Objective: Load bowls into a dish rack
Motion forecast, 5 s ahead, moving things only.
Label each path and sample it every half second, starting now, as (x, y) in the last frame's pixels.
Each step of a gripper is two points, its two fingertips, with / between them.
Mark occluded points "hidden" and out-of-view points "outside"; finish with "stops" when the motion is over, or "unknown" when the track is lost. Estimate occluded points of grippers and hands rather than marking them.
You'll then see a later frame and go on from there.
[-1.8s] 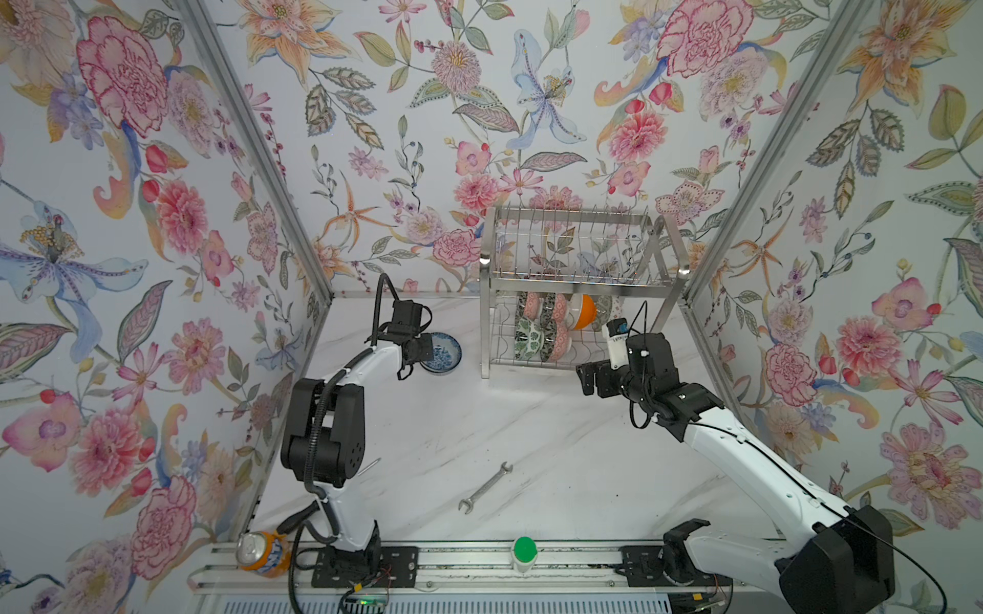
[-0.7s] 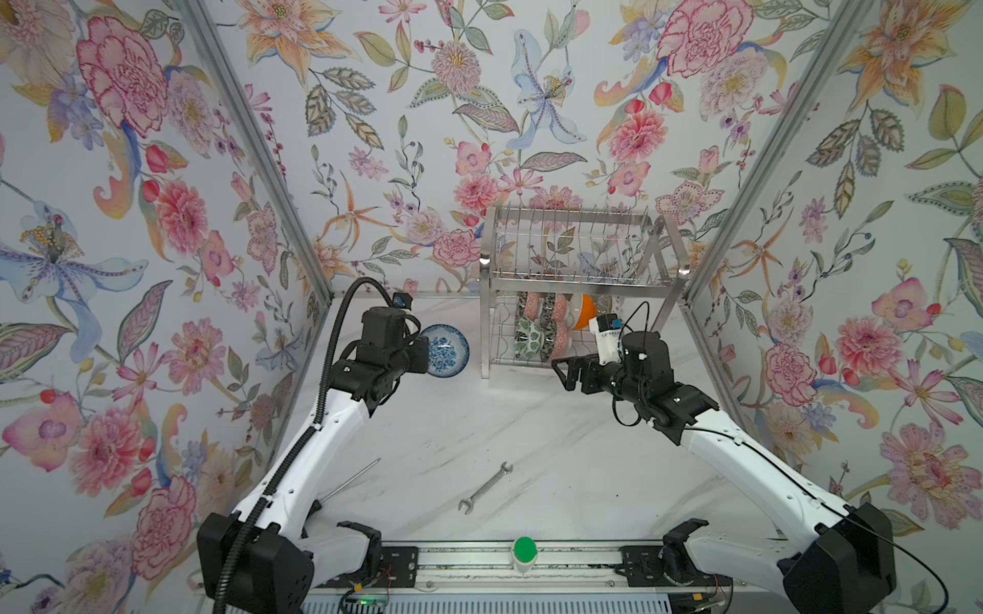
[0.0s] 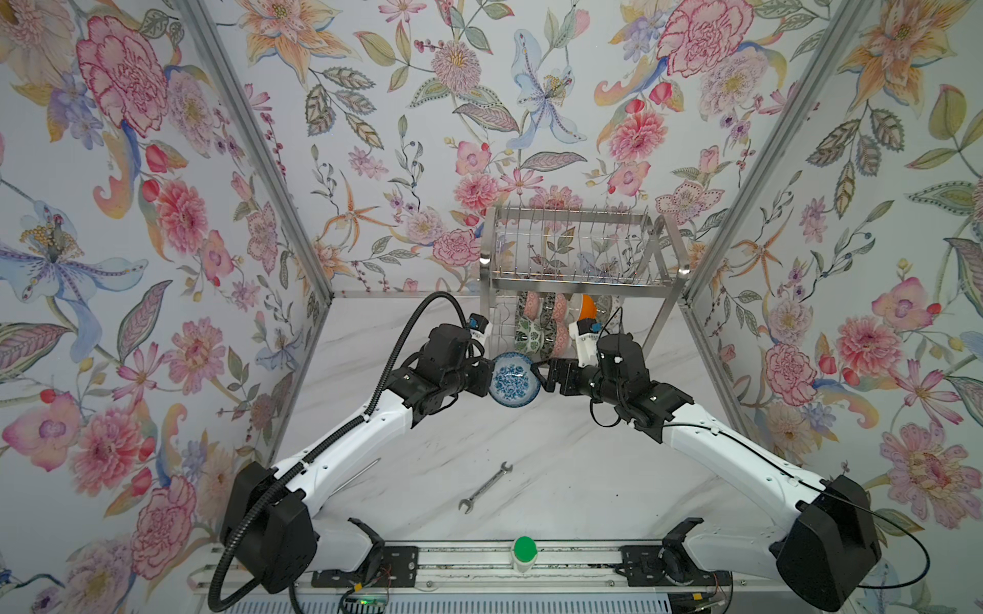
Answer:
blue and white floral bowl: (513, 379) (526, 369) (537, 365) (560, 368) (586, 364) hidden hidden hidden hidden hidden hidden
robot's left gripper: (492, 366)/(493, 366) (508, 349)/(510, 350) (519, 351)/(520, 352) (481, 340)/(518, 356) (432, 327)/(474, 339) (430, 329)/(472, 340) (431, 330)/(472, 341) (428, 333)/(470, 345) stops
robot's right gripper: (532, 367)/(559, 367) (537, 373)/(557, 374) (553, 367)/(556, 367) (572, 368)/(574, 368) (612, 359)/(615, 359) (624, 349)/(627, 348) (625, 345)/(628, 345) (616, 341)/(619, 340) (610, 338)/(613, 337) stops

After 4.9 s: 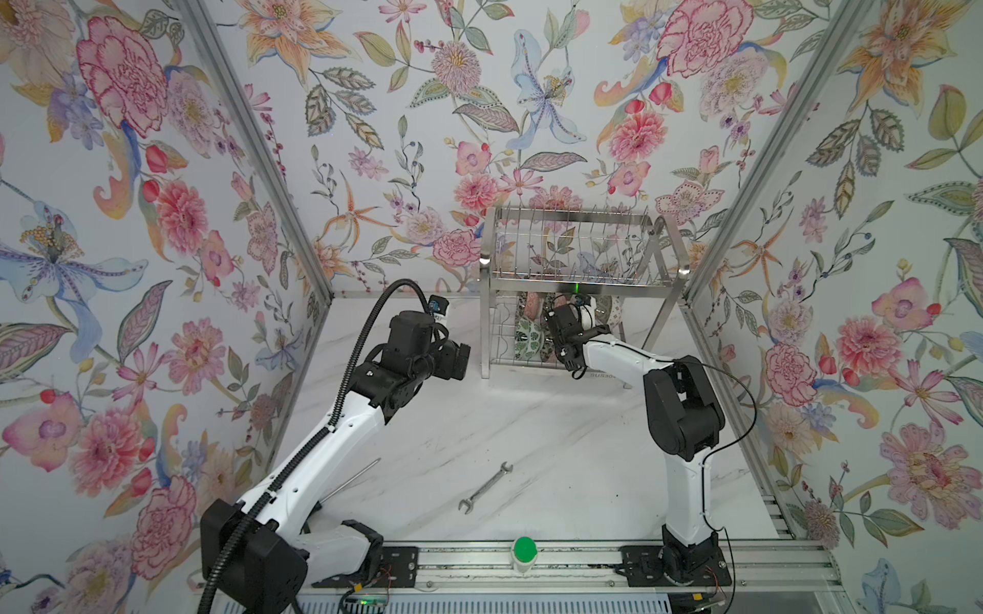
robot's left gripper: (426, 337)/(467, 349) (426, 337)/(467, 349) (426, 337)/(467, 350) (426, 337)/(466, 349) (426, 337)/(466, 350) (426, 338)/(467, 350) (425, 337)/(465, 349) (398, 344)/(438, 344) (398, 367)/(434, 361) (401, 367)/(432, 359) (421, 352)/(422, 352)
robot's right gripper: (607, 334)/(610, 334) (607, 334)/(609, 334) (606, 335)/(609, 334) (605, 335)/(608, 334) (596, 338)/(605, 336) (589, 342)/(606, 340) (577, 341)/(614, 338) (574, 356)/(615, 350) (586, 361)/(625, 359) stops

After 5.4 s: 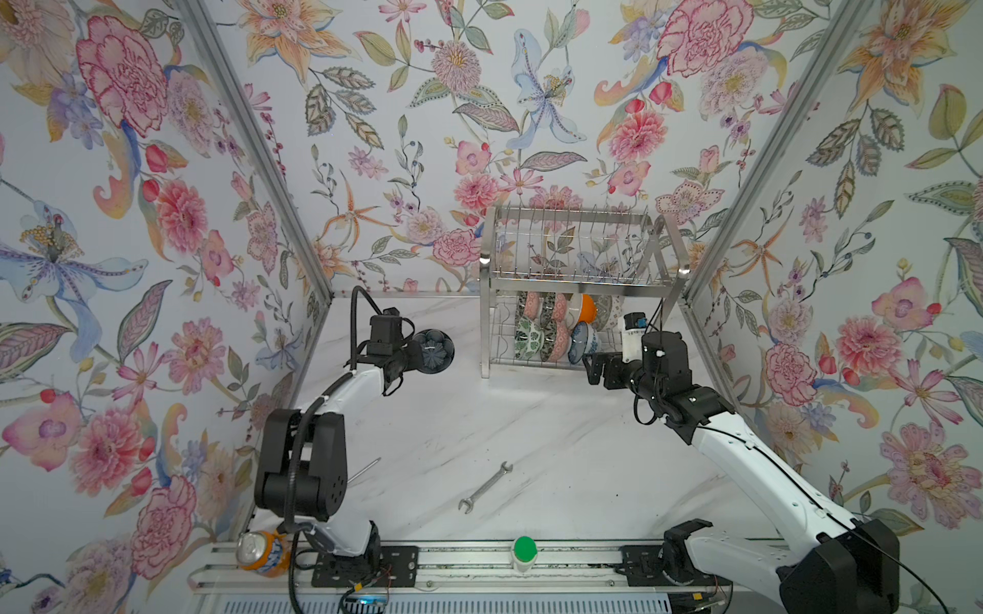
dark navy patterned bowl: (432, 352) (499, 372) (543, 362) (558, 359) (573, 364) (602, 355) (613, 347) stops
robot's left gripper: (413, 353)/(415, 353) (481, 362)/(483, 363) (527, 351)/(529, 352) (542, 345)/(545, 346) (519, 329)/(555, 347) (437, 311)/(481, 324) (411, 321)/(455, 330) stops
robot's right gripper: (584, 357)/(622, 355) (561, 361)/(596, 357) (551, 361)/(582, 358) (575, 355)/(579, 355) (585, 360)/(588, 360) (624, 350)/(628, 350) (634, 340)/(638, 339) stops

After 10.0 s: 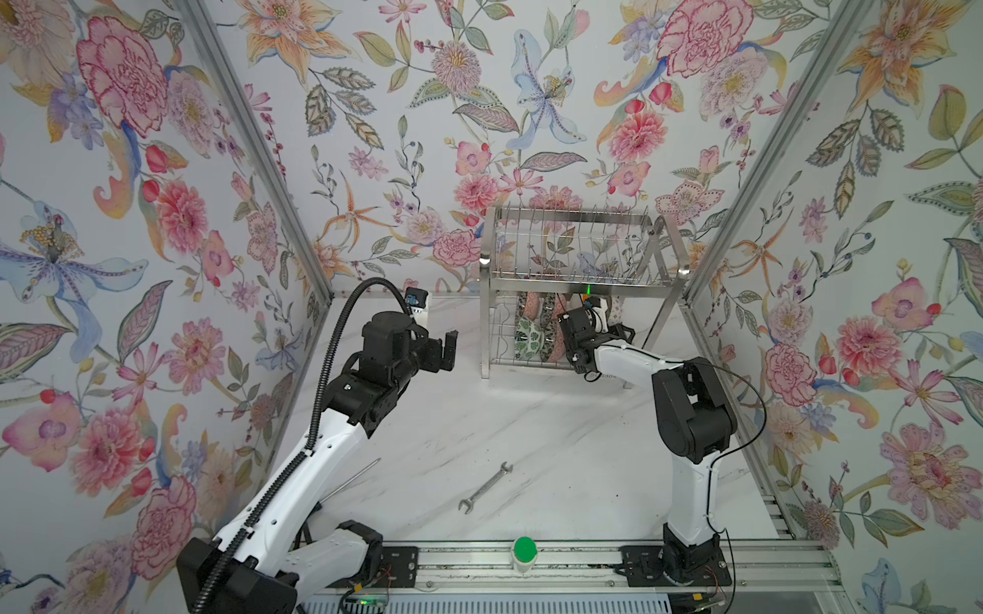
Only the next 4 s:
robot's left gripper: (412, 324)/(456, 334) (412, 324)/(456, 334) (413, 324)/(456, 334) (413, 324)/(456, 334) (415, 329)/(458, 339) (409, 336)/(452, 345) (367, 378)/(412, 373) (337, 393)/(380, 382) (343, 383)/(384, 376)
robot's right gripper: (621, 336)/(632, 332) (618, 337)/(630, 332) (614, 334)/(629, 330) (613, 332)/(634, 326) (602, 337)/(638, 327) (579, 360)/(618, 343) (643, 376)/(690, 380) (646, 387)/(687, 396) (634, 378)/(673, 383)

